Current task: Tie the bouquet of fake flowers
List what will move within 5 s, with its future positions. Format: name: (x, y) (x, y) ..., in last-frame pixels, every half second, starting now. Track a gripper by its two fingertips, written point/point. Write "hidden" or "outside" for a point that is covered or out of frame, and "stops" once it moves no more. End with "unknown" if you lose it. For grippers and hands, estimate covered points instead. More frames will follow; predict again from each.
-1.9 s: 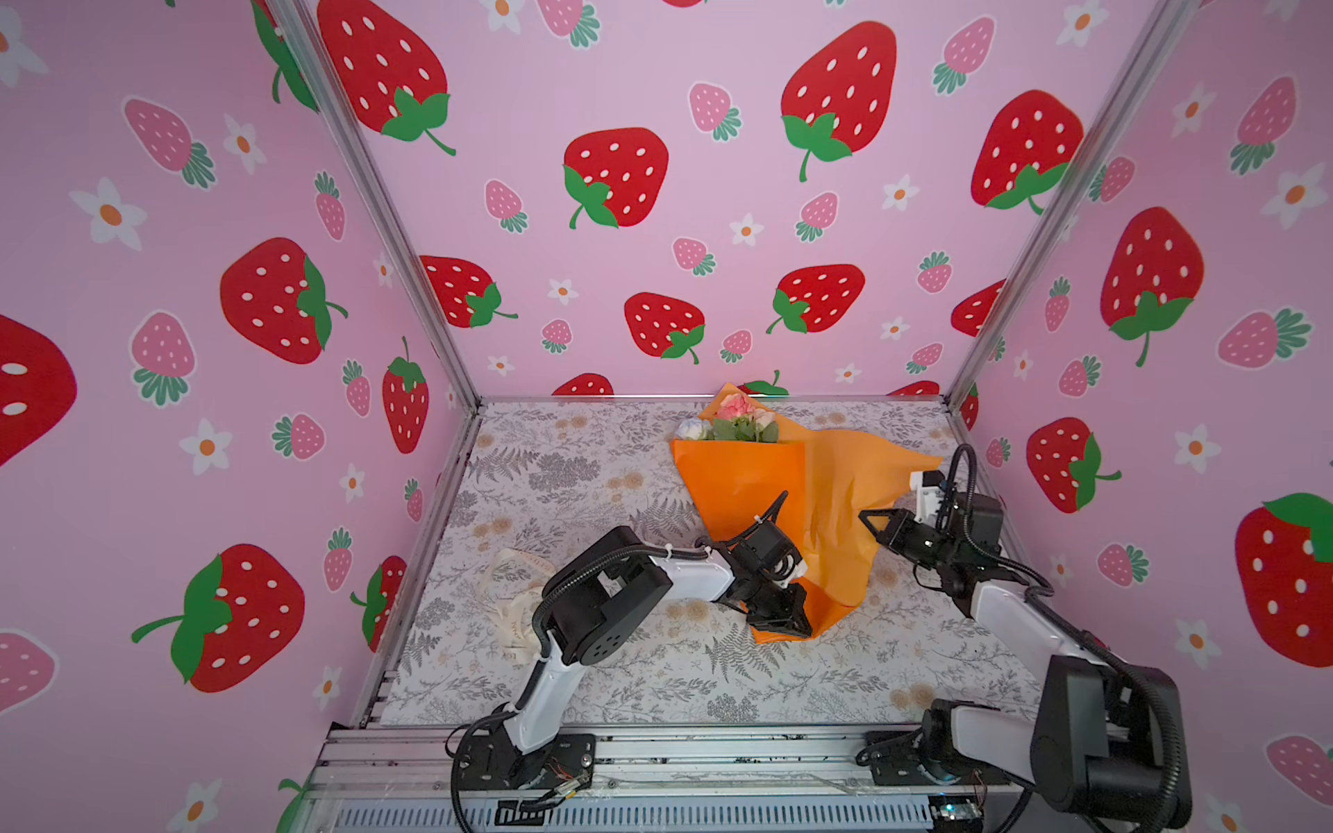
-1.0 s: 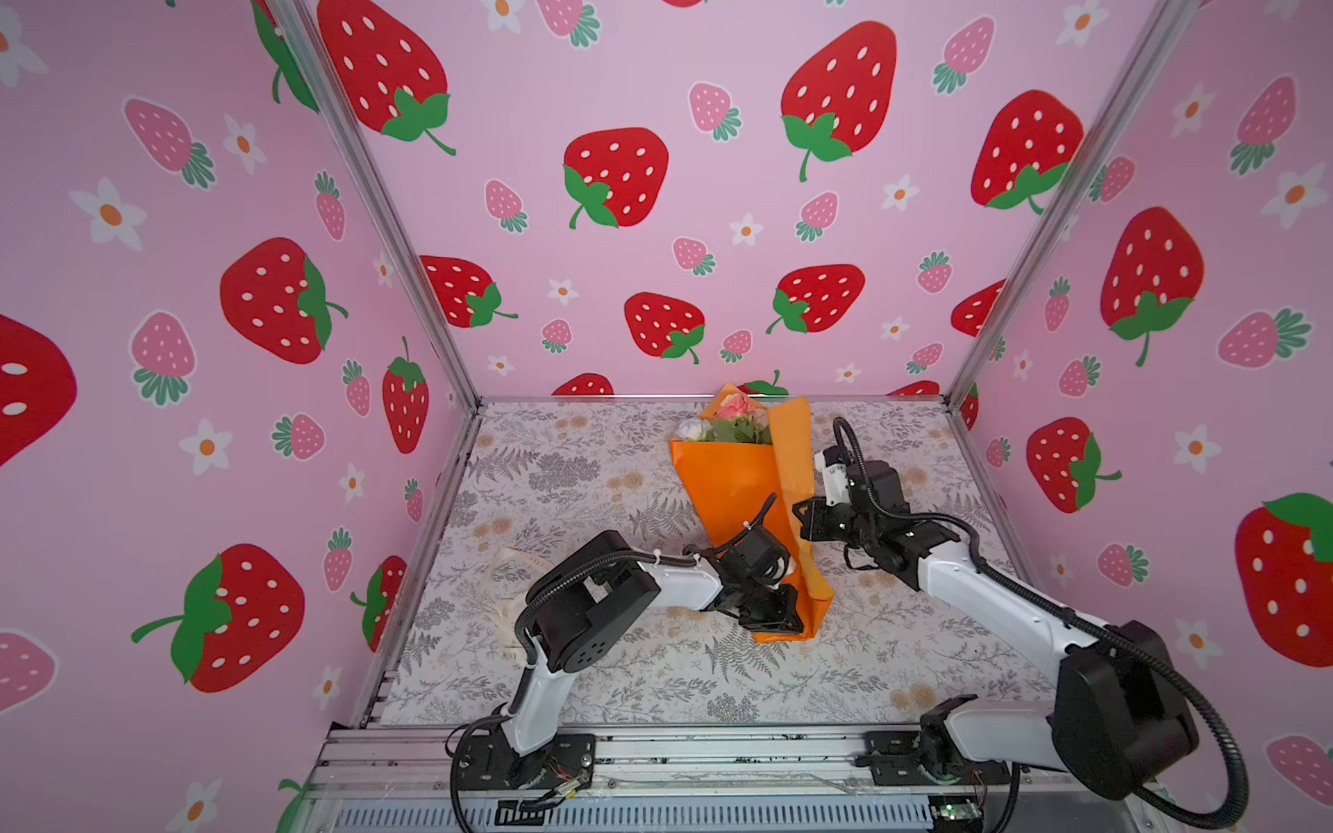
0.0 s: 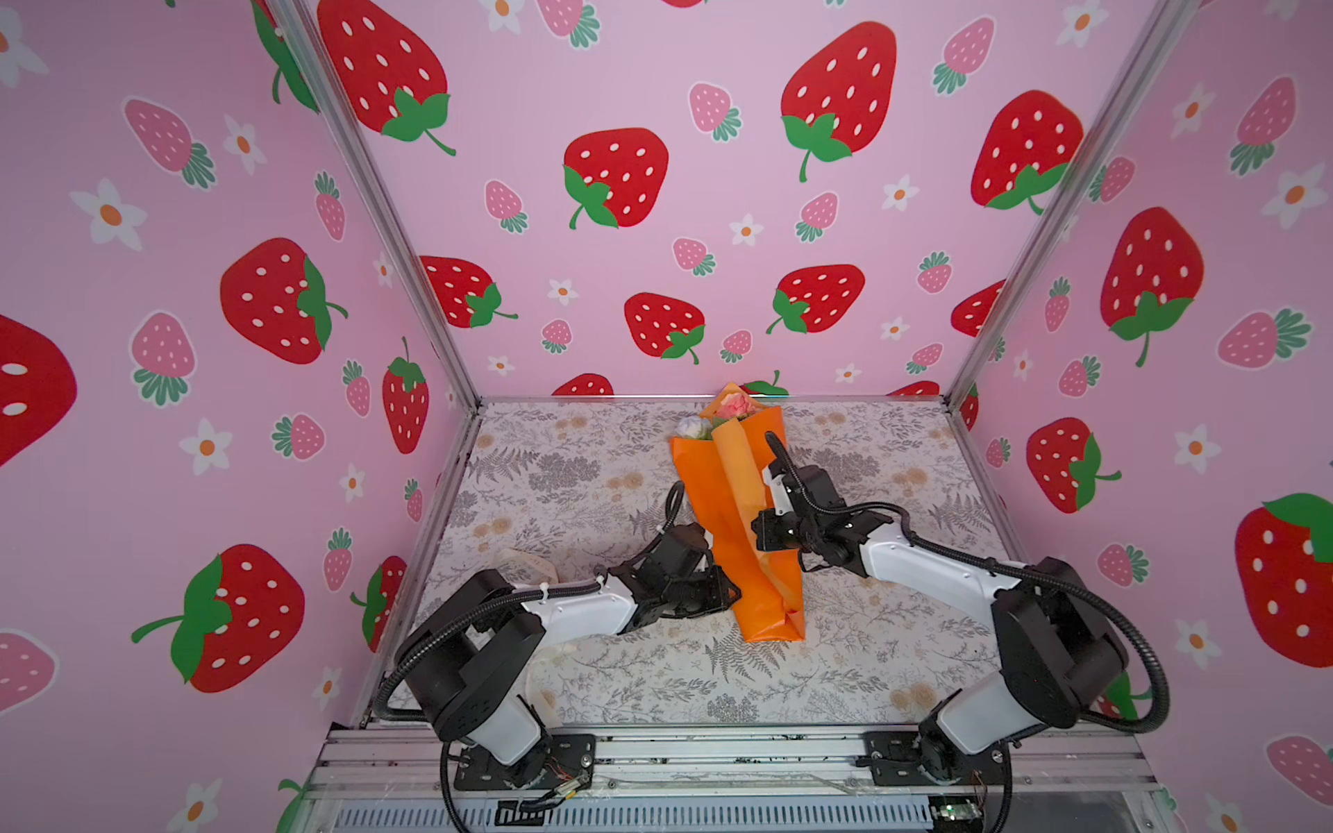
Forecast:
left gripper: (735, 602)/(742, 594) (719, 581)/(723, 573) (708, 548)/(712, 539) (708, 543)/(712, 536) (708, 539)/(712, 533) (707, 541)/(711, 534) (704, 554)/(706, 548) (704, 552)/(707, 546) (711, 547)/(715, 541) (736, 594)/(741, 588) (742, 606)/(746, 600)
right gripper: (752, 529)/(754, 521) (725, 546)/(727, 539) (719, 558)/(721, 552) (735, 577)/(738, 570) (752, 595)/(754, 589) (759, 614)/(761, 607) (761, 623)/(763, 616) (756, 607)/(759, 601) (759, 611)/(761, 605) (762, 614)/(764, 607) (769, 628)/(771, 621)

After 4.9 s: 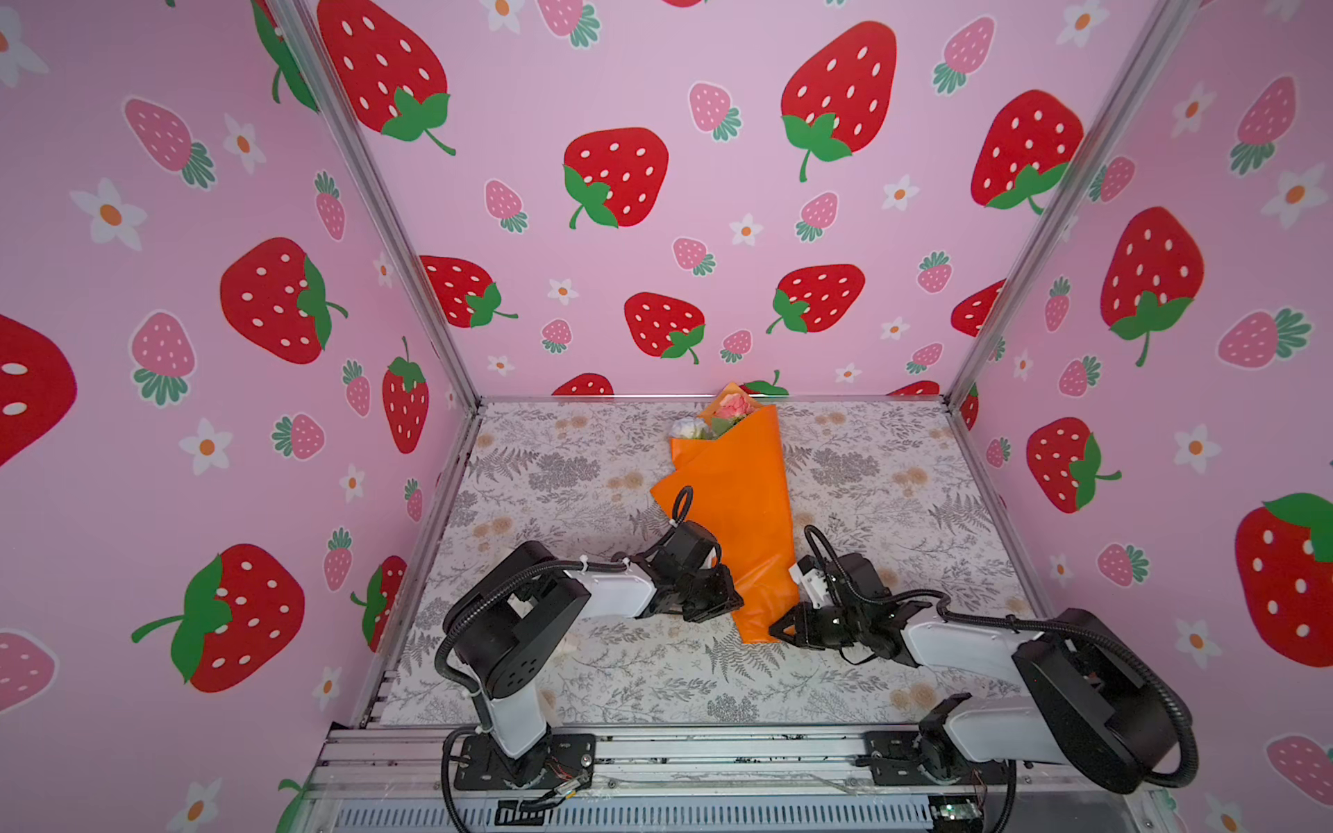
left gripper: (742, 606)/(746, 600) (742, 606)/(746, 600) (775, 600)/(779, 594) (761, 619)/(767, 613) (763, 623)/(769, 616) (765, 622)/(771, 616) (766, 618)/(772, 611) (760, 606)/(766, 599) (727, 563)/(733, 556) (719, 551)/(724, 546) (713, 528)/(717, 522)
right gripper: (769, 633)/(771, 627) (773, 606)/(775, 600) (779, 623)/(781, 619) (777, 554)/(779, 550) (777, 507)/(779, 503) (779, 470)/(781, 466) (788, 437)/(790, 431) (794, 428)/(796, 422) (787, 516)/(789, 509) (776, 535)/(779, 528) (767, 517)/(769, 512)

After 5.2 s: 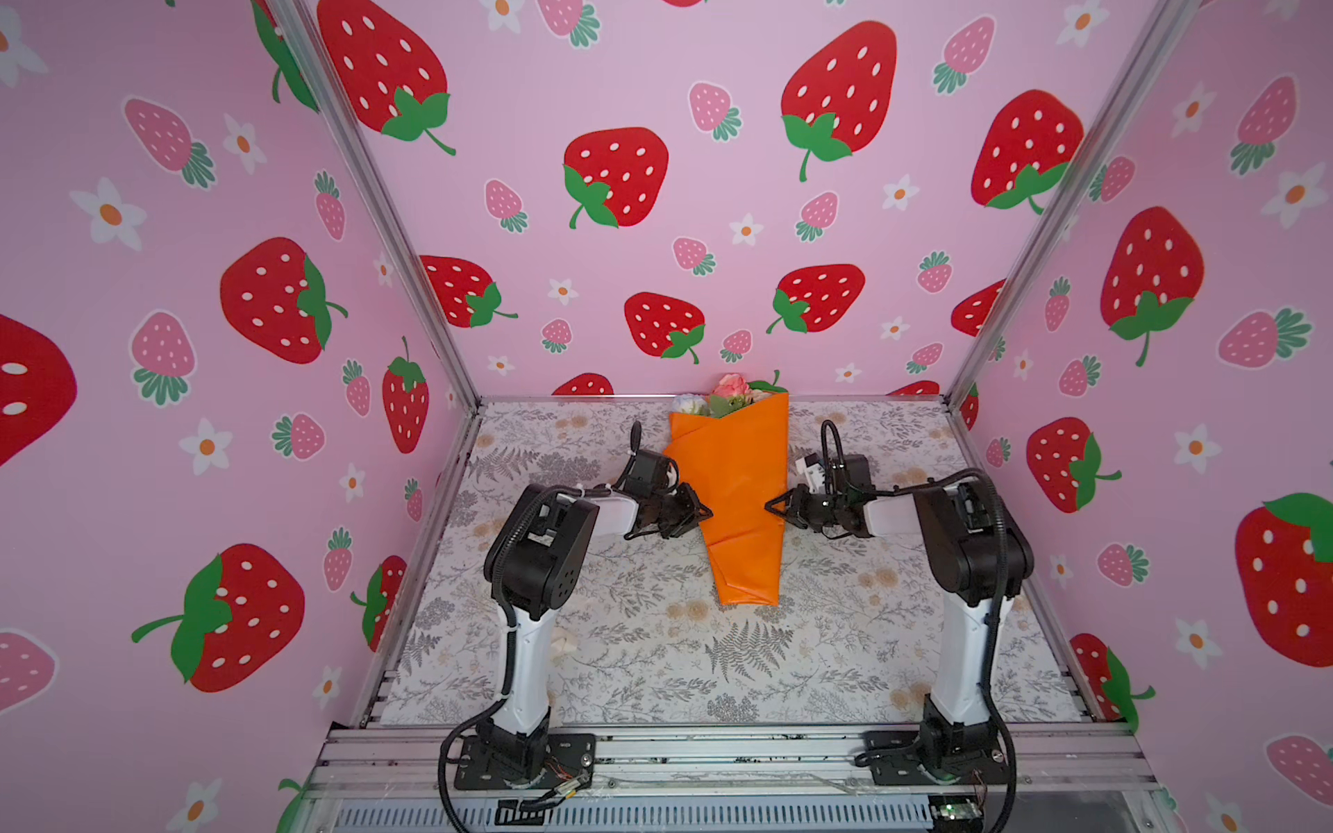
cream ribbon: (529, 614) (529, 614) (529, 615) (529, 618) (529, 621) (531, 623) (564, 611) (631, 587) (634, 587) (646, 587) (678, 597)
left gripper: (710, 516)/(714, 510) (712, 500)/(714, 496) (688, 506)/(694, 497) (613, 550)/(620, 541) (547, 587)/(555, 577) (544, 570)/(550, 561) (628, 544)/(633, 538) (763, 545)/(767, 539) (767, 541)/(771, 535) (748, 551)/(753, 545) (639, 596)/(649, 593)
right gripper: (764, 508)/(766, 504) (762, 492)/(764, 487) (786, 509)/(788, 503) (788, 532)/(790, 526) (789, 551)/(791, 545) (787, 548)/(790, 542) (789, 534)/(793, 527) (766, 552)/(774, 542) (753, 565)/(759, 557) (784, 541)/(788, 535) (842, 521)/(844, 515)

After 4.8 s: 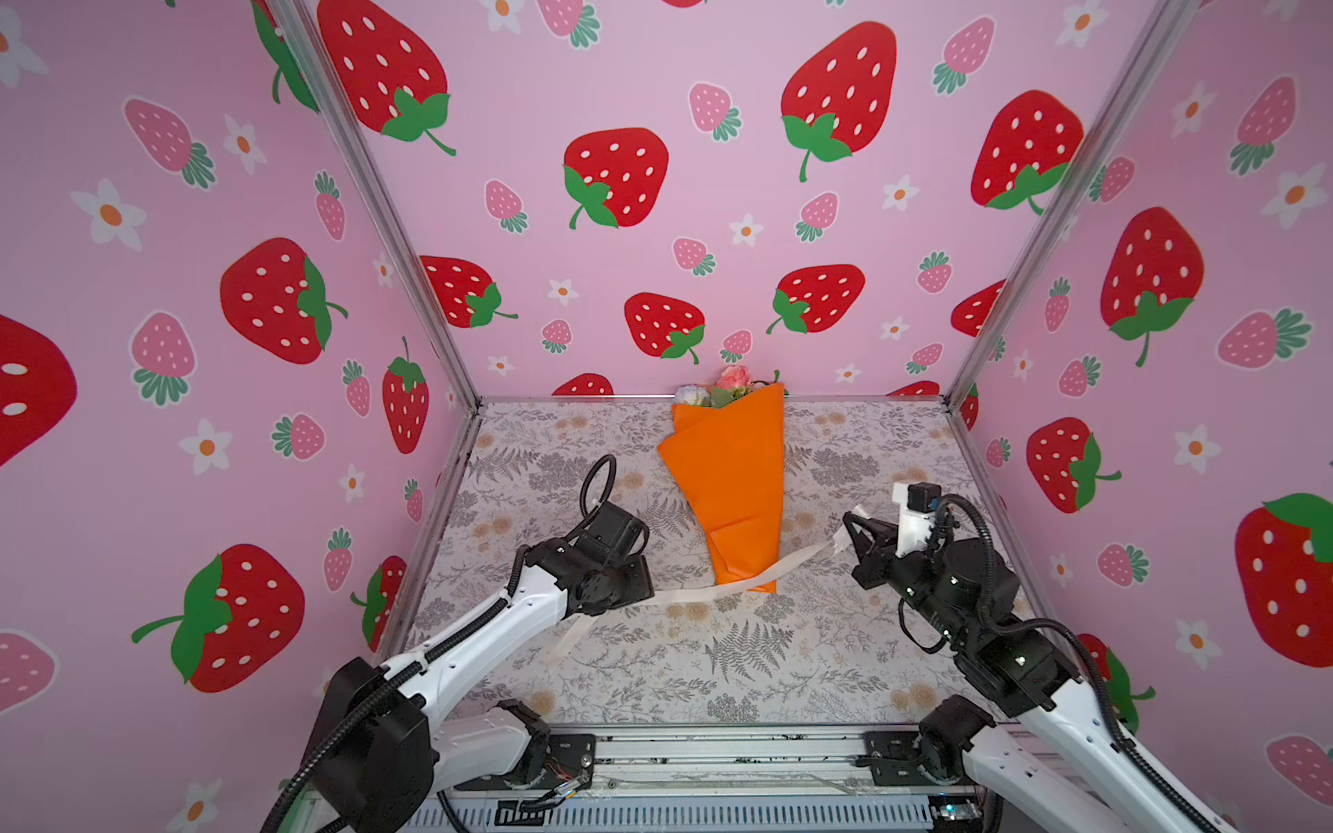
cream ribbon: (677, 596) (679, 600) (688, 599) (733, 598) (765, 599) (771, 600) (771, 600) (771, 600) (765, 600) (760, 600) (754, 599)
left gripper: (644, 598)/(652, 594) (631, 594)/(644, 591) (611, 592)/(625, 586) (524, 545)/(531, 538) (483, 532)/(489, 524) (487, 544)/(495, 533) (514, 562)/(522, 550) (544, 579)/(552, 569) (513, 566)/(522, 556) (483, 553)/(491, 542) (462, 550)/(471, 538)
right gripper: (844, 521)/(846, 514) (839, 523)/(841, 516) (860, 523)/(863, 516) (956, 523)/(958, 515) (1061, 538)/(1065, 529) (1045, 535)/(1042, 525) (1025, 534)/(1022, 525) (1012, 535)/(1010, 527) (1024, 533)/(1021, 523) (1035, 530)/(1031, 520) (1039, 523)/(1034, 512)

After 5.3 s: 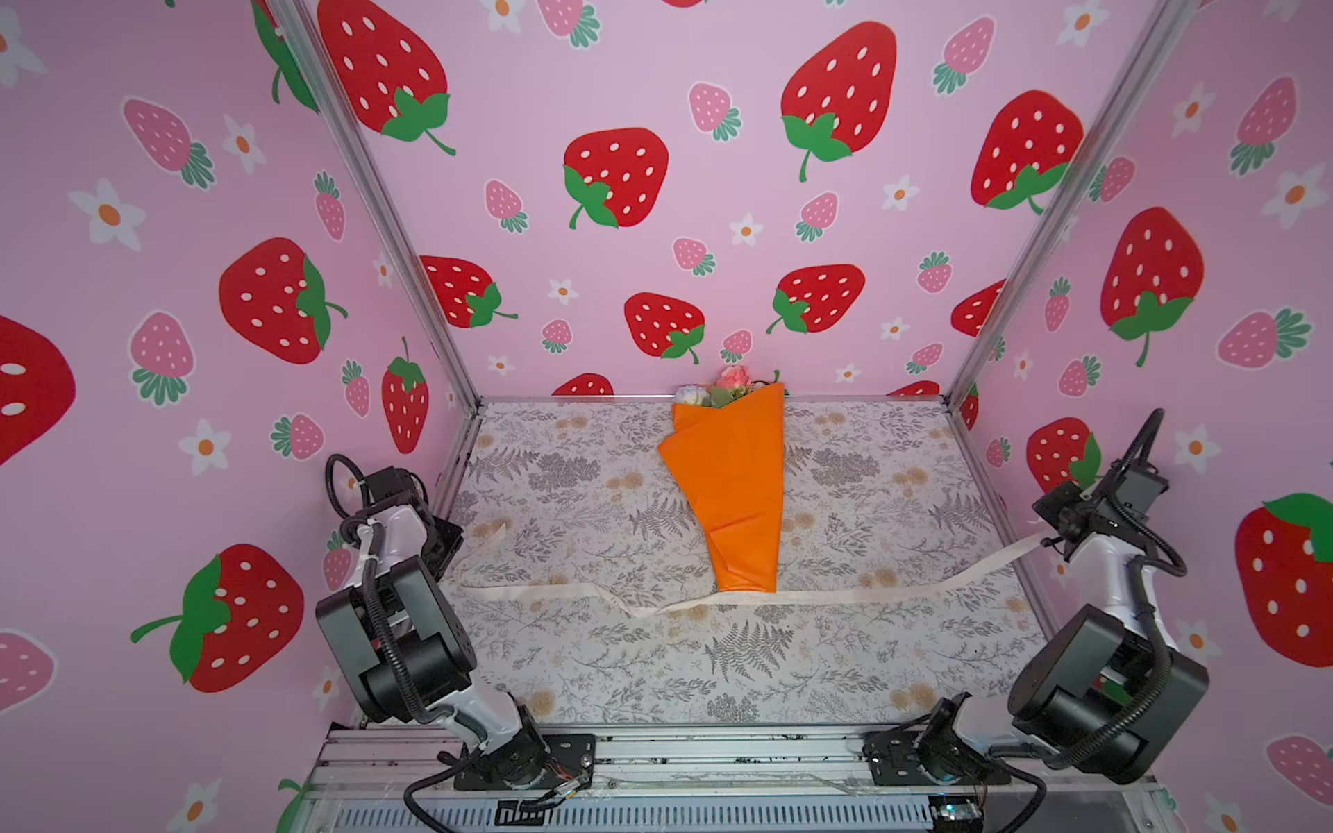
left gripper: (454, 552)/(462, 539) (508, 539)/(517, 529) (604, 550)/(612, 539) (597, 569)/(606, 559) (580, 577)/(589, 564) (567, 570)/(577, 555) (587, 572)/(597, 561) (595, 570)/(604, 561) (576, 559)/(586, 549) (601, 524)/(610, 514) (657, 492)/(664, 484)
right gripper: (1039, 516)/(1033, 506) (1004, 514)/(1012, 498) (898, 498)/(898, 485) (856, 524)/(859, 513) (826, 541)/(831, 531) (815, 544)/(822, 534) (810, 546)/(819, 535) (810, 546)/(819, 535) (808, 546)/(816, 536) (796, 521)/(803, 512) (776, 486)/(782, 478)

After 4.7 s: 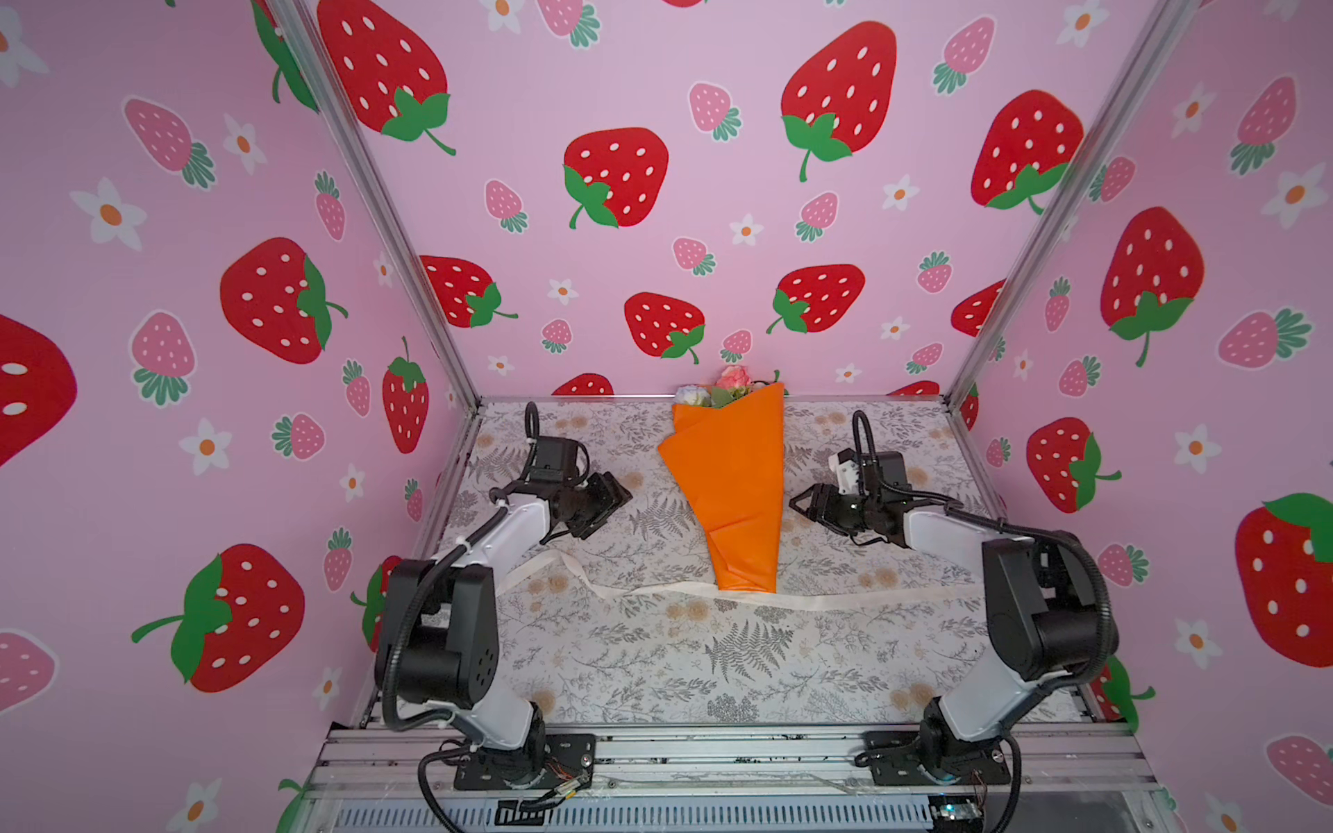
flower bouquet in orange paper: (731, 473) (731, 473) (734, 471) (735, 471) (735, 467) (730, 501) (719, 559) (713, 576) stops
left gripper: (623, 502)/(631, 494) (679, 485)/(685, 477) (699, 463)/(702, 457) (710, 455)/(712, 451) (709, 451)/(711, 447) (700, 480)/(702, 476) (688, 530)/(690, 526) (682, 551)/(684, 547) stops
right gripper: (789, 504)/(796, 496) (766, 475)/(773, 466) (756, 458)/(760, 452) (751, 449)/(753, 445) (755, 443)/(757, 439) (751, 471)/(753, 467) (744, 523)/(746, 519) (746, 549)/(748, 545) stops

